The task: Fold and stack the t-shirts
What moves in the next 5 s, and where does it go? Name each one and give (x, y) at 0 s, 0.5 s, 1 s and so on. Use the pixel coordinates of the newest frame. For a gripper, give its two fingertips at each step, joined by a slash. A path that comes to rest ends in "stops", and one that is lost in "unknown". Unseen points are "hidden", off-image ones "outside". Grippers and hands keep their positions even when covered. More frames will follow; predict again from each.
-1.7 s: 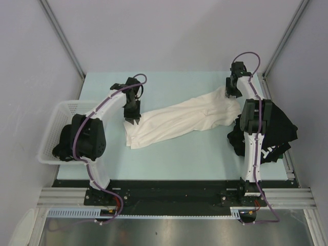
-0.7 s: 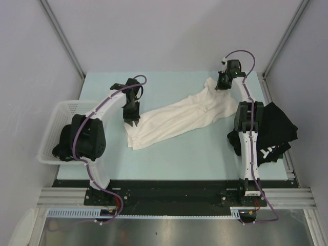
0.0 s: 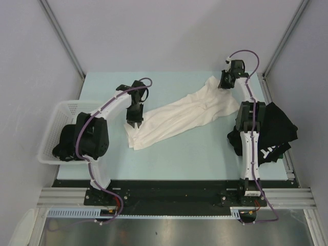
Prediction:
white t-shirt: (182, 115) (182, 116) (182, 116) (182, 116) (181, 117) (179, 122) (182, 125) (179, 126) stops
robot's left gripper: (135, 127)/(138, 127) (131, 121)/(137, 121) (123, 118)/(130, 119) (125, 122)/(132, 122) (128, 127)/(129, 127) (131, 142)/(132, 142) (135, 149)/(136, 149) (130, 141)/(132, 142) (131, 134)/(135, 135) (138, 129)/(142, 130) (138, 128)/(142, 129)
robot's right gripper: (219, 88)/(221, 88) (225, 89)/(228, 90) (229, 68)/(235, 68) (218, 70)/(224, 69) (219, 77)/(226, 77) (217, 77)/(224, 76) (214, 78)/(222, 77) (211, 83)/(229, 81) (206, 91)/(224, 91) (208, 100)/(225, 100) (215, 106)/(231, 108)

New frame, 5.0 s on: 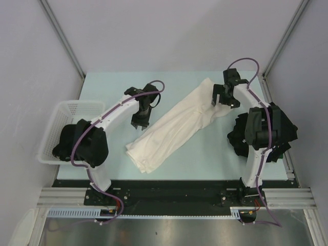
white t-shirt: (179, 126) (179, 126) (179, 126) (179, 126) (181, 123) (186, 119) stops
robot's left gripper: (138, 128)/(142, 129) (137, 131)/(142, 132) (136, 131)/(141, 132) (134, 133)/(138, 134) (133, 134)/(137, 135) (133, 135)/(138, 136) (141, 133)/(145, 134) (142, 132)/(147, 133) (141, 133)/(146, 134) (134, 129)/(139, 131) (127, 132)/(133, 133)
robot's right gripper: (215, 105)/(231, 107) (222, 100)/(239, 101) (224, 107)/(239, 109) (229, 106)/(229, 106) (229, 99)/(229, 99) (225, 88)/(225, 88) (220, 84)/(223, 84) (224, 87)/(234, 89) (205, 93)/(222, 94) (191, 121)/(209, 124) (170, 146)/(188, 146)

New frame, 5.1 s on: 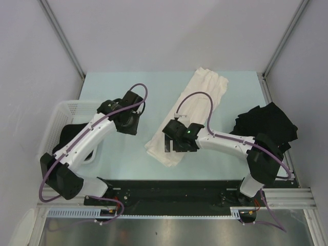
white t-shirt: (187, 117) (187, 117) (187, 117) (188, 118) (189, 119) (195, 125) (197, 127) stops
robot's left gripper: (127, 132)/(133, 133) (125, 134)/(131, 135) (125, 135)/(131, 136) (125, 135)/(131, 136) (128, 131)/(133, 132) (130, 124)/(136, 125) (132, 123)/(138, 124) (144, 123)/(150, 124) (146, 128)/(152, 129) (143, 128)/(149, 129) (142, 129)/(149, 130)
robot's right gripper: (169, 150)/(187, 149) (168, 162)/(185, 160) (166, 161)/(181, 160) (171, 159)/(173, 159) (177, 164)/(178, 164) (194, 173)/(195, 173) (200, 175)/(207, 175) (205, 167)/(216, 168) (202, 167)/(215, 168) (199, 171)/(212, 171) (200, 174)/(209, 174)

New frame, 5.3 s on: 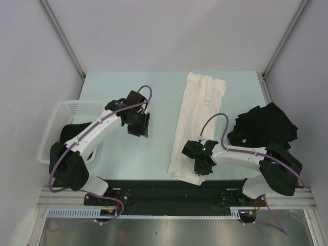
white t-shirt: (197, 128) (197, 128) (197, 128) (197, 128) (197, 128) (197, 127) (199, 124) (200, 116) (200, 110) (199, 108) (199, 106)
robot's left gripper: (141, 135)/(147, 136) (147, 156)/(153, 156) (158, 168)/(164, 168) (168, 171)/(174, 172) (172, 171)/(177, 172) (174, 172)/(174, 172) (179, 159)/(179, 159) (182, 144)/(182, 144) (180, 130)/(180, 130) (185, 114)/(185, 114) (183, 113)/(183, 113)
robot's right gripper: (200, 174)/(202, 174) (201, 174)/(201, 174) (201, 174)/(201, 174) (201, 174)/(201, 174) (201, 174)/(201, 174) (201, 173)/(201, 173) (204, 166)/(204, 166) (208, 149)/(208, 149) (210, 133)/(211, 133) (212, 118)/(212, 118) (211, 110)/(211, 110)

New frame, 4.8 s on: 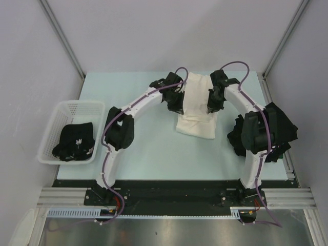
robot's left gripper: (182, 113)/(182, 113) (186, 108)/(186, 108) (187, 109)/(188, 109) (181, 109)/(185, 108) (173, 115)/(178, 115) (170, 119)/(174, 119) (167, 121)/(171, 121) (166, 121)/(170, 122) (165, 122)/(169, 123) (165, 123)/(169, 123) (171, 127)/(175, 127)
robot's right gripper: (210, 112)/(211, 112) (213, 110)/(213, 110) (215, 111)/(216, 111) (217, 108)/(224, 109) (215, 101)/(216, 101) (209, 120)/(209, 120) (205, 121)/(205, 121) (207, 117)/(207, 117) (210, 107)/(210, 107) (216, 100)/(216, 100) (223, 107)/(224, 107)

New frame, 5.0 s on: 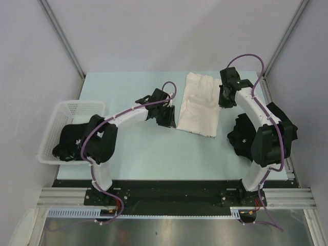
white t-shirt: (201, 105) (201, 105) (201, 105) (200, 105) (196, 109) (192, 113) (189, 116) (188, 116) (188, 116) (188, 115) (190, 110)
robot's left gripper: (171, 127)/(175, 127) (176, 129)/(180, 129) (177, 128)/(182, 128) (180, 128)/(180, 128) (175, 131)/(175, 131) (167, 136)/(167, 136) (165, 137)/(165, 137) (164, 137)/(164, 137) (164, 137)/(164, 137) (164, 137)/(164, 137) (166, 123)/(166, 123)
robot's right gripper: (223, 107)/(224, 107) (223, 113)/(225, 113) (226, 113)/(228, 113) (228, 115)/(229, 115) (214, 127)/(215, 127) (203, 146)/(209, 147) (199, 153)/(208, 155) (196, 149)/(204, 152) (195, 148)/(200, 150) (198, 149)/(198, 149) (207, 134)/(207, 134)

